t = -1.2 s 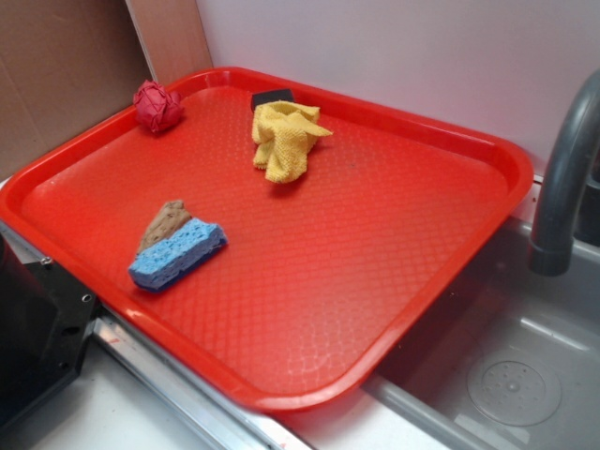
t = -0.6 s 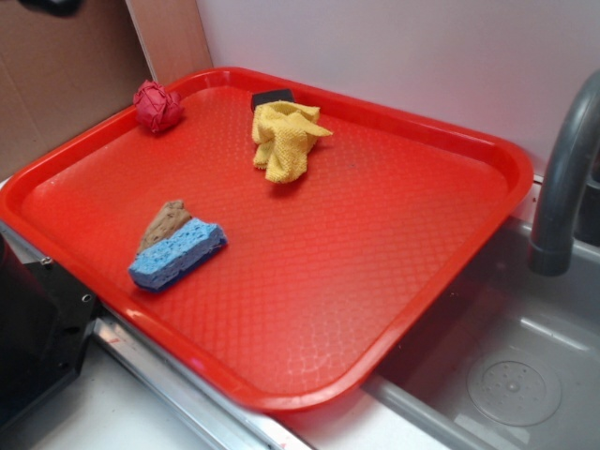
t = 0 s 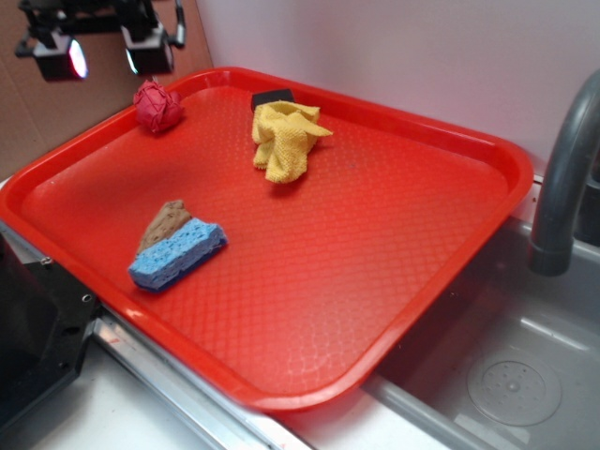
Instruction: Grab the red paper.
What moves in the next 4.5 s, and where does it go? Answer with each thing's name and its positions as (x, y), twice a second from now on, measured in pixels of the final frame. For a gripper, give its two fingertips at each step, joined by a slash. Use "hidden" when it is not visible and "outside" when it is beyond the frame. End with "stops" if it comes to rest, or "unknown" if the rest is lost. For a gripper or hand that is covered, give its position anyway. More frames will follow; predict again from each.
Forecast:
crumpled red paper ball: (157, 106) (157, 106) (157, 106) (157, 106) (157, 106) (163, 104) (172, 99) (169, 102) (163, 90) (156, 65)
robot's right gripper: (82, 80)/(152, 75) (115, 103)/(181, 99) (115, 103)/(182, 99) (126, 107)/(187, 98) (131, 119)/(190, 113) (131, 123)/(190, 119) (146, 119)/(196, 117) (154, 119)/(191, 117) (148, 124)/(186, 123) (137, 64)/(182, 67)

